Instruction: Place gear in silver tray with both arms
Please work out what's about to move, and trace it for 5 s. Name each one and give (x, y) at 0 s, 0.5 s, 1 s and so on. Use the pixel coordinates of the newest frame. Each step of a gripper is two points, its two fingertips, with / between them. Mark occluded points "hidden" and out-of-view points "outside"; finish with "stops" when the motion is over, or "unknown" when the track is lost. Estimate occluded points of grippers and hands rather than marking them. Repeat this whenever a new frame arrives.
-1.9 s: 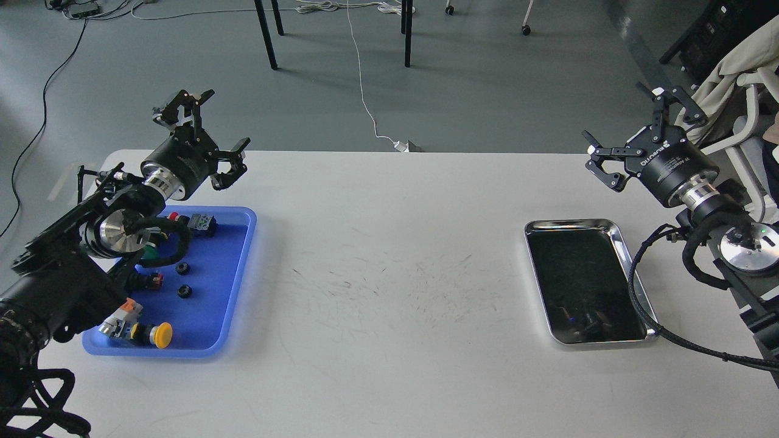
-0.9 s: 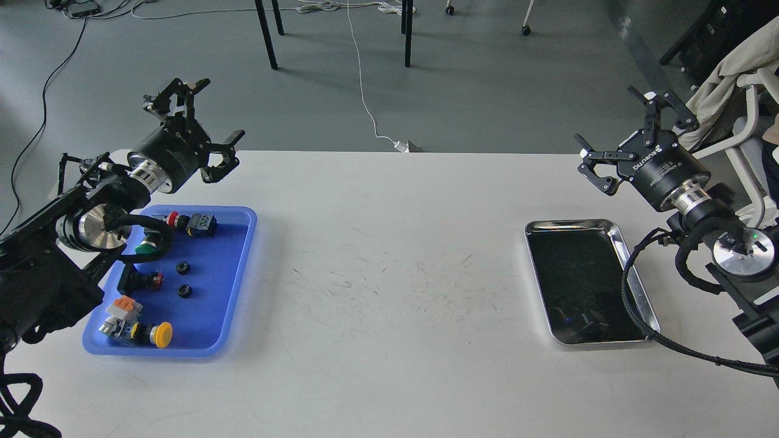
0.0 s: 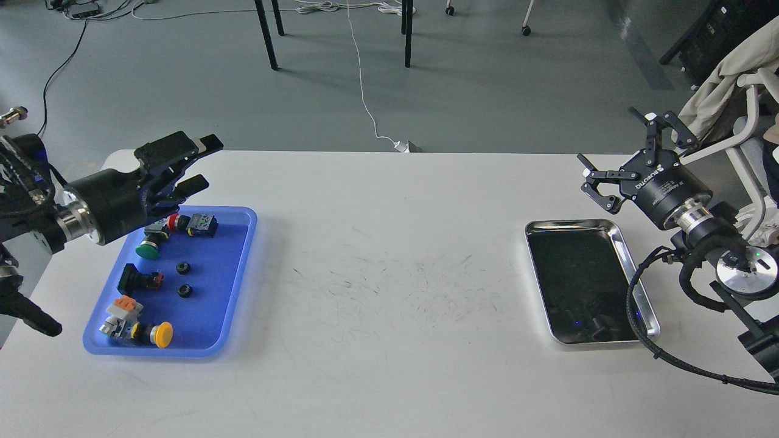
small black gear: (183, 268) (183, 268) (183, 268) (183, 268) (183, 268) (190, 264) (222, 227) (323, 207) (440, 253) (448, 281) (456, 308)
robot's left gripper: (214, 140)/(204, 178) (219, 225)/(182, 222) (201, 263)/(162, 251) (197, 269)/(161, 258) (203, 269)/(173, 260) (196, 269)/(192, 268) (202, 228)/(199, 226) (339, 185)/(335, 183) (459, 254)/(455, 251) (471, 296)/(467, 293) (467, 309)/(458, 301)
robot's right gripper: (630, 110)/(583, 152) (635, 108)/(587, 150) (632, 107)/(584, 149) (632, 107)/(584, 149) (630, 109)/(582, 151) (629, 110)/(582, 152) (628, 109)/(581, 152) (642, 109)/(596, 152) (647, 121)/(604, 164) (644, 124)/(602, 167) (641, 124)/(599, 167)

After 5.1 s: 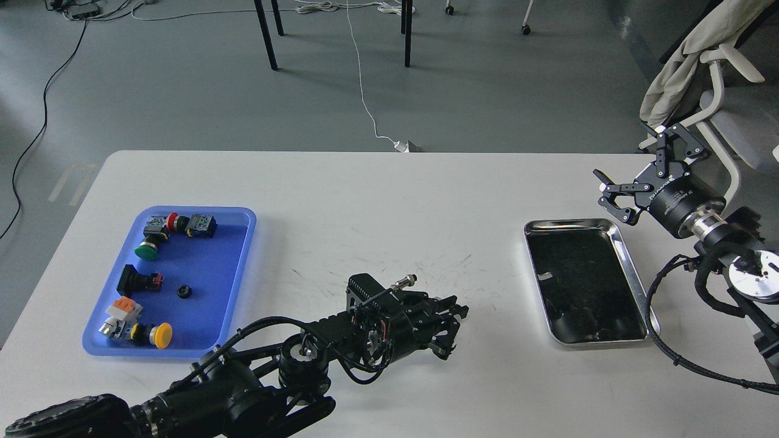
small black gear: (458, 313) hidden (454, 316) (454, 316) (454, 316) (454, 316) (454, 316) (454, 316) (454, 316) (472, 303) (529, 262)
robot's left gripper: (468, 313)/(456, 302) (476, 318)/(442, 292) (462, 159)/(422, 160) (246, 54)/(248, 101) (176, 84)/(207, 133) (175, 85)/(207, 133) (169, 87)/(201, 136) (169, 88)/(201, 136) (160, 88)/(194, 135) stops
robot's right gripper: (641, 125)/(598, 167) (640, 124)/(598, 167) (640, 107)/(598, 153) (633, 103)/(594, 151) (600, 93)/(604, 144) (499, 283)/(544, 292) (453, 305)/(498, 302) (423, 316)/(466, 310) (435, 327)/(454, 324) (452, 319)/(453, 319) (483, 238)/(483, 238)

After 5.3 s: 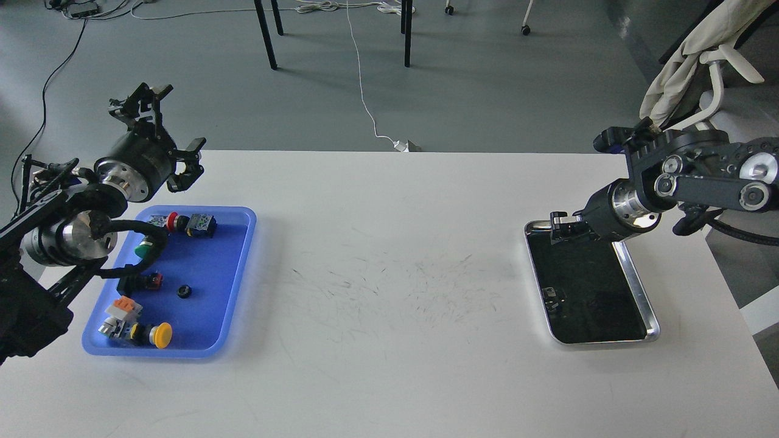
small black gear: (565, 236) (565, 249) (565, 257) (569, 261) stops
robot's left gripper: (164, 91)/(197, 138) (168, 92)/(201, 139) (165, 92)/(198, 139) (164, 92)/(197, 139) (162, 95)/(195, 141) (153, 91)/(186, 139) (132, 53)/(163, 106) (174, 101)/(154, 138) (189, 229)/(144, 206) (235, 282)/(200, 250) (214, 297)/(182, 268)
robot's right gripper: (557, 237)/(558, 237) (561, 251)/(562, 252) (554, 263)/(558, 263) (557, 260)/(571, 262) (552, 251)/(596, 256) (553, 71)/(585, 106) (664, 38)/(622, 96) (661, 104)/(609, 140) (608, 119)/(565, 159) (590, 128)/(553, 171) (596, 125)/(557, 167)

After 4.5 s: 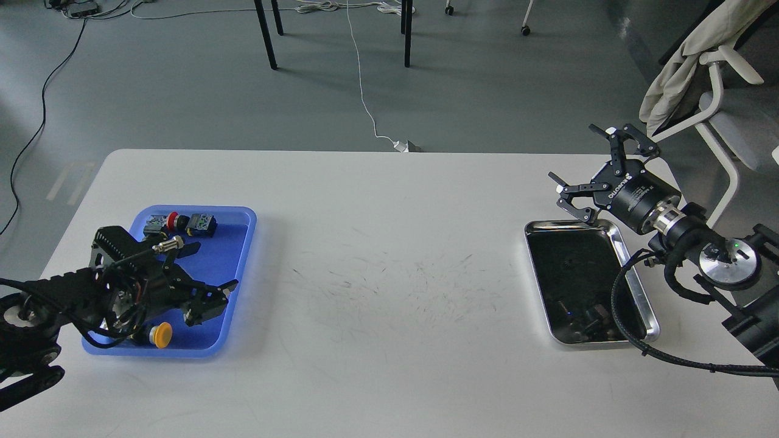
small black gear: hidden hidden (185, 291) (185, 290) (191, 253) (281, 205) (428, 248) (466, 276) (458, 281) (460, 293) (460, 301)
robot's left gripper: (235, 287)/(200, 255) (212, 298)/(181, 269) (197, 294)/(182, 280) (189, 295)/(183, 288) (184, 280)/(180, 277) (271, 189)/(267, 185) (456, 256)/(453, 251) (487, 281)/(484, 277) (465, 272)/(461, 268) (465, 299)/(459, 292) (486, 303)/(458, 279)
robot's right gripper: (593, 126)/(554, 169) (596, 125)/(557, 168) (594, 129)/(555, 171) (594, 130)/(555, 172) (594, 131)/(555, 172) (622, 133)/(582, 173) (663, 145)/(622, 184) (665, 142)/(623, 180) (677, 140)/(634, 180) (676, 141)/(634, 180) (669, 138)/(626, 178)

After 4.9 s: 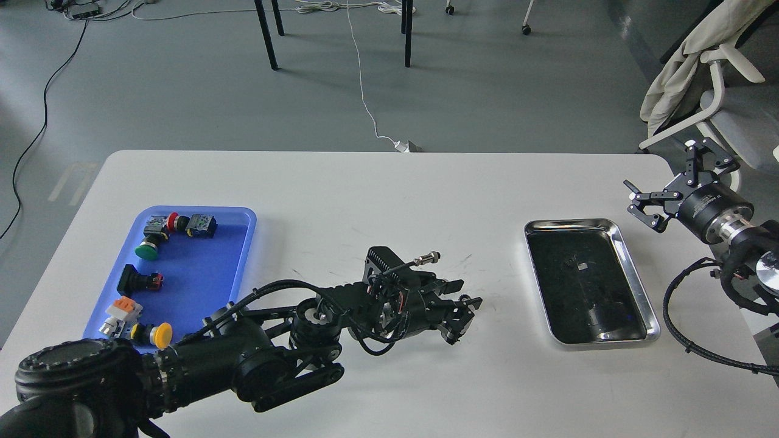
small black gear: (460, 301) (459, 301) (458, 301) (458, 301) (458, 301) (458, 301) (458, 301) (460, 301) (460, 301) (460, 301) (458, 280)
robot's left gripper: (482, 305)/(460, 285) (476, 192)/(435, 186) (294, 78)/(291, 122) (229, 103)/(249, 149) (221, 105)/(244, 150) (217, 103)/(240, 147) (216, 101)/(239, 146) (214, 100)/(238, 145) (214, 100)/(238, 145) (209, 99)/(232, 144) (201, 101)/(225, 146)
robot's right gripper: (671, 140)/(628, 179) (626, 106)/(587, 152) (502, 124)/(505, 175) (396, 237)/(440, 245) (415, 283)/(460, 272) (434, 305)/(476, 292) (442, 299)/(469, 288) (447, 294)/(469, 285) (442, 296)/(464, 287) (449, 298)/(462, 292) (449, 294)/(450, 294)

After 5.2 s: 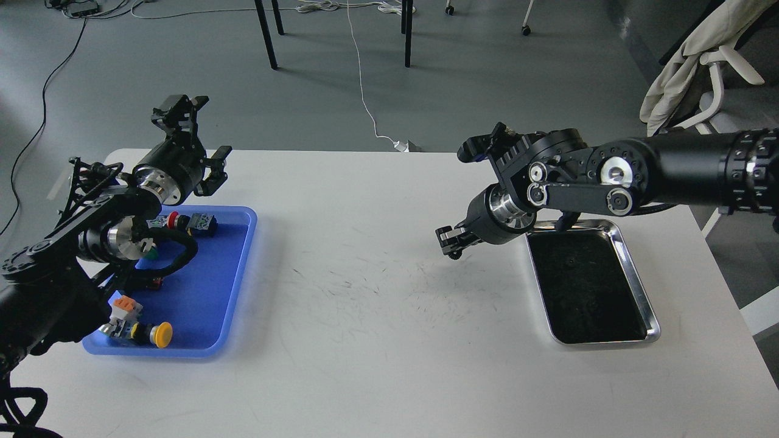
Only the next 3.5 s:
small black gear: (455, 253) (584, 253) (595, 305) (588, 298) stops
robot's left gripper: (201, 101)/(225, 146) (207, 105)/(229, 150) (209, 105)/(231, 150) (209, 104)/(231, 149) (208, 104)/(230, 148) (197, 93)/(220, 138) (187, 79)/(216, 125) (190, 80)/(227, 122)
robot's right gripper: (449, 251)/(450, 251) (576, 246)/(577, 246) (592, 305)/(593, 305) (583, 294)/(585, 293) (557, 281)/(602, 279) (591, 82)/(613, 122) (629, 89)/(580, 129) (618, 87)/(570, 130)

